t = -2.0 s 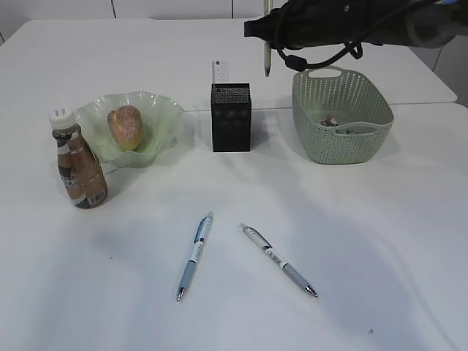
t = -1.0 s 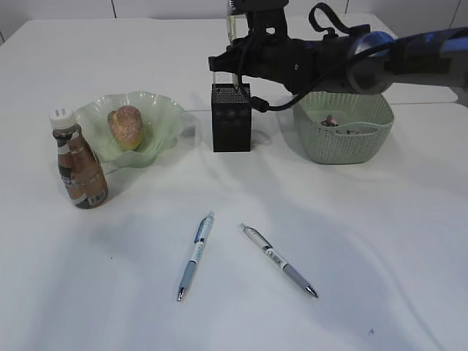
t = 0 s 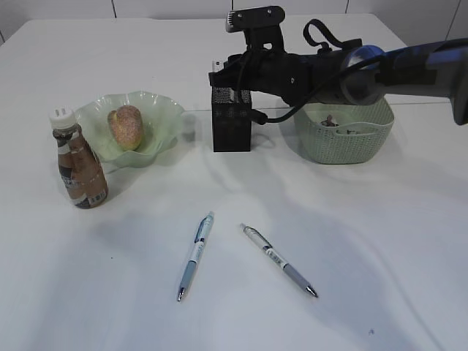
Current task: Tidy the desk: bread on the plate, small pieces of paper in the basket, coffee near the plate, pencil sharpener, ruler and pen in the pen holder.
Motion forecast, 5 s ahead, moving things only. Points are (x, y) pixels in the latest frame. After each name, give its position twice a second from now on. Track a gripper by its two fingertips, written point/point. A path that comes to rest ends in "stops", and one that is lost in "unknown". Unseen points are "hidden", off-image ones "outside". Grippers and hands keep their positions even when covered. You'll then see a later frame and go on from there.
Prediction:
robot's right gripper: (228, 69)/(242, 67) (221, 72)/(239, 68) (227, 68)/(246, 64) (248, 54)/(270, 49) (257, 46)/(281, 44) (265, 130)/(288, 122) (275, 213)/(295, 201) (270, 257)/(288, 244) (267, 268)/(285, 255) stops

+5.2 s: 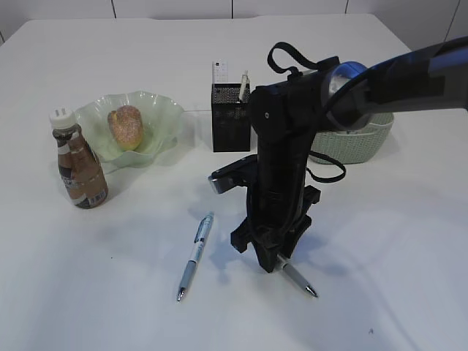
white pen with grey grip: (279, 260) (275, 255) (267, 242) (239, 177) (228, 117) (228, 64) (225, 51) (222, 49) (222, 73) (222, 96) (222, 108)
robot's right gripper: (265, 269)/(282, 256) (269, 264)/(277, 259) (262, 247)/(268, 242) (237, 184)/(244, 180) (225, 120)/(232, 117) (226, 67)/(233, 64) (216, 36)/(223, 33) (220, 50)/(227, 48) (219, 55)/(226, 53) (217, 59)/(230, 55) (225, 57)/(239, 55)

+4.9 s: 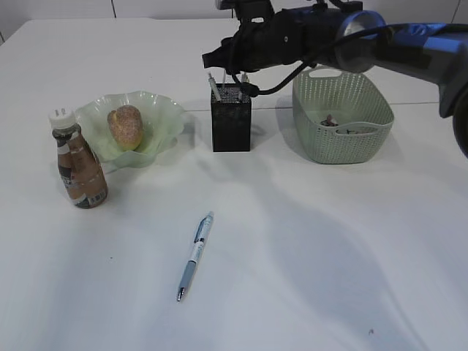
robot's left gripper: outside outside outside outside outside (78, 62)/(113, 69) (138, 160)/(169, 167) (177, 171)/(207, 179) (182, 192)/(212, 200) (188, 228)/(217, 235) (193, 247)/(219, 254)
robot's right gripper: (223, 60)/(237, 57) (244, 53)/(259, 49) (291, 12)/(310, 7) outside (463, 47)/outside outside outside outside outside outside outside

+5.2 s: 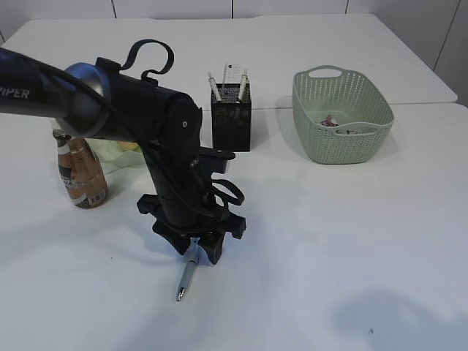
light blue pen: (195, 256) (195, 256) (195, 256) (195, 256) (194, 256) (194, 251) (206, 212) (226, 154) (248, 115) (271, 83) (280, 52)
robot's left gripper: (193, 253)/(219, 260) (195, 254)/(217, 261) (190, 250)/(208, 255) (192, 252)/(210, 257) (194, 256)/(204, 258) (197, 258)/(201, 259) (210, 214)/(214, 215) (225, 147)/(229, 148) (244, 119)/(248, 120) (267, 94)/(271, 95) (295, 41)/(299, 42)

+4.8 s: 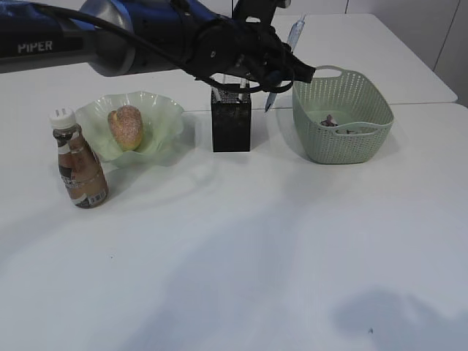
light blue pen: (285, 64) (272, 35) (249, 26) (242, 44) (238, 59) (238, 63) (236, 72) (233, 86) (230, 100) stops
robot's left gripper: (289, 60)/(292, 61) (277, 31)/(281, 32) (256, 26)/(259, 27) (247, 46)/(251, 47) (244, 56)/(247, 57) (244, 57)/(247, 58) (243, 65)/(247, 66) (236, 64)/(254, 68) (227, 55)/(249, 61) (201, 16)/(224, 21) outside

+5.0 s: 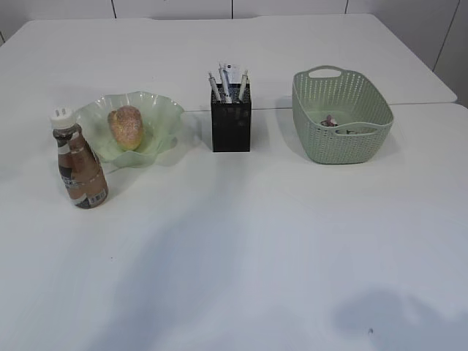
robot's left gripper: outside outside (3, 7)/(33, 6) outside stops

